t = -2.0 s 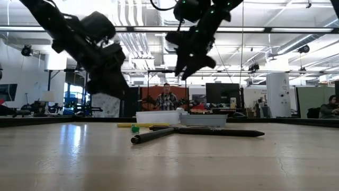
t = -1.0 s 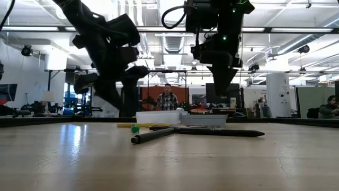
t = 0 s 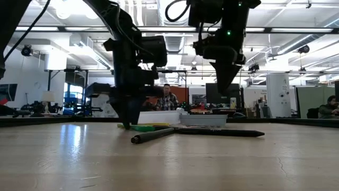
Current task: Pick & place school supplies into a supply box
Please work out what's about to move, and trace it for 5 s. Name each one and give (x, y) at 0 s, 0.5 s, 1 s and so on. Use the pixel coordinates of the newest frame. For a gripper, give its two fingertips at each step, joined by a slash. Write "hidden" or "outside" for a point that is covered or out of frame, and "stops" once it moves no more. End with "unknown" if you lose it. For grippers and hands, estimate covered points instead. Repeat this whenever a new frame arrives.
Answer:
green pen: (141, 128) (160, 96) (164, 88) hidden hidden hidden hidden hidden hidden hidden hidden
thin pencil: (181, 126) (183, 126) (184, 126) (184, 126) (184, 126) (184, 126) (183, 126) (182, 100) (175, 92) (166, 98) hidden
robot's left gripper: (128, 132)/(124, 133) (141, 106)/(141, 106) (159, 92)/(160, 91) (160, 99)/(165, 95) (151, 71)/(154, 65) (124, 77)/(127, 69) (121, 72)/(124, 63) (121, 73)/(124, 65) (121, 76)/(123, 68) (120, 84)/(124, 77) (120, 88)/(121, 81)
robot's right gripper: (221, 92)/(223, 92) (223, 78)/(227, 78) (231, 62)/(235, 62) (223, 79)/(226, 79) (190, 93)/(192, 94) (187, 126)/(189, 123) (183, 136)/(186, 135) (177, 110)/(177, 110) (175, 94)/(176, 94) (165, 93)/(168, 95) (168, 84)/(174, 86)

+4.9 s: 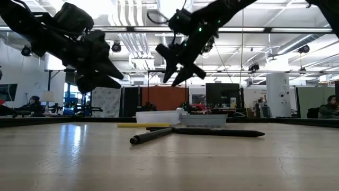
yellow marker: (144, 125) (145, 125) (146, 125) (143, 125) (148, 111) (161, 97) hidden hidden hidden hidden hidden
robot's left gripper: (120, 87)/(123, 80) (126, 105)/(126, 103) (141, 126)/(140, 126) (133, 138)/(132, 139) (153, 97)/(153, 96) (161, 97)/(162, 96) (163, 96)/(167, 92) (147, 77)/(149, 72) (131, 74)/(133, 69) stops
robot's right gripper: (164, 83)/(170, 87) (197, 92)/(203, 91) (208, 79)/(214, 78) (214, 81)/(220, 80) (214, 79)/(220, 78) (213, 77)/(219, 76) (223, 77)/(225, 77) (236, 97)/(235, 98) (237, 121)/(236, 121) (227, 140)/(228, 136) (229, 144)/(230, 144)

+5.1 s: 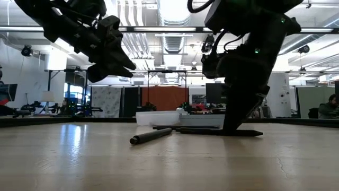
black pen: (219, 132) (197, 98) (166, 92) hidden hidden hidden hidden hidden hidden hidden hidden
black pen: (185, 128) (186, 128) (186, 128) (186, 128) (186, 128) (186, 128) (188, 128) (190, 128) (190, 128) (192, 128) (194, 128)
robot's left gripper: (132, 76)/(134, 70) (132, 76)/(134, 70) (132, 76)/(134, 70) (131, 75)/(134, 70) (130, 77)/(133, 71) (128, 79)/(131, 73) (128, 79)/(131, 73) (128, 80)/(131, 74) (128, 80)/(130, 74) (127, 80)/(130, 73) (124, 78)/(127, 71)
robot's right gripper: (230, 144)/(230, 144) (192, 100)/(192, 100) (166, 92)/(168, 94) (164, 89)/(170, 91) (196, 100)/(195, 100) (191, 112)/(188, 111) (198, 130)/(195, 128) (200, 132)/(200, 132) (188, 115)/(187, 114) (191, 138)/(187, 134) (196, 134)/(196, 134)

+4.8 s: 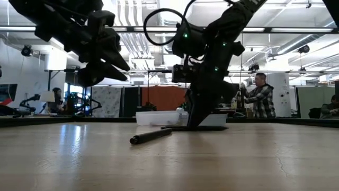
black pen: (151, 136) (151, 136) (151, 136) (151, 136) (151, 136) (151, 136) (151, 136) (146, 135) (133, 134) hidden hidden
robot's left gripper: (125, 79)/(128, 72) (121, 76)/(123, 67) (123, 76)/(125, 69) (120, 79)/(124, 71) (126, 81)/(131, 75) (134, 116)/(141, 113) (155, 115)/(169, 110) (153, 135)/(172, 130) (144, 143)/(145, 143) (162, 93)/(162, 93) (160, 92)/(160, 92)
robot's right gripper: (195, 139)/(195, 138) (175, 81)/(176, 82) (167, 95)/(168, 96) (156, 77)/(163, 83) (198, 74)/(205, 77) (256, 56)/(265, 58) (272, 69)/(281, 70) (271, 72)/(281, 73) (269, 72)/(279, 73) (265, 70)/(276, 72) (255, 70)/(267, 74)

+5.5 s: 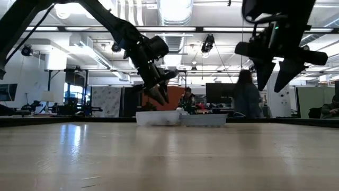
plastic supply box with grey lid: (181, 118) (181, 118) (181, 118) (180, 118) (175, 115) (172, 109) (188, 108) (201, 115) (202, 115) stops
robot's left gripper: (163, 105)/(166, 104) (144, 98)/(147, 97) (124, 114)/(127, 114) (132, 121)/(136, 120) (144, 118)/(147, 117) (141, 121)/(145, 120) (152, 119)/(155, 117) (154, 119)/(157, 117) (172, 110)/(175, 107) (179, 114)/(181, 112) (180, 108)/(182, 105)
robot's right gripper: (261, 90)/(274, 92) (241, 105)/(253, 107) (235, 120)/(245, 124) (226, 119)/(233, 121) (218, 112)/(225, 115) (199, 82)/(204, 86) (179, 81)/(184, 85) (162, 75)/(167, 80) (197, 101)/(200, 102) (206, 111)/(207, 111) (202, 100)/(203, 101)

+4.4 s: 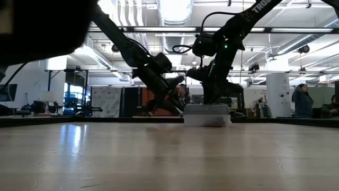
plastic supply box with grey lid: (207, 116) (205, 115) (204, 115) (199, 116) (197, 116) (197, 116) (197, 116) (199, 116) stops
robot's left gripper: (180, 113)/(182, 111) (181, 109)/(183, 106) (170, 111)/(172, 108) (168, 109)/(170, 106) (165, 111)/(167, 108) (168, 116)/(170, 113) (171, 123)/(173, 120) (157, 129)/(159, 127) (145, 67)/(147, 64) (114, 19)/(113, 14) outside
robot's right gripper: (207, 111)/(208, 112) (201, 103)/(202, 104) (205, 101)/(206, 101) (199, 109)/(200, 110) (200, 108)/(201, 108) (198, 106)/(199, 107) (199, 107)/(199, 107) (198, 95)/(199, 95) (197, 39)/(197, 40) (215, 18)/(215, 19) (245, 1)/(245, 2)

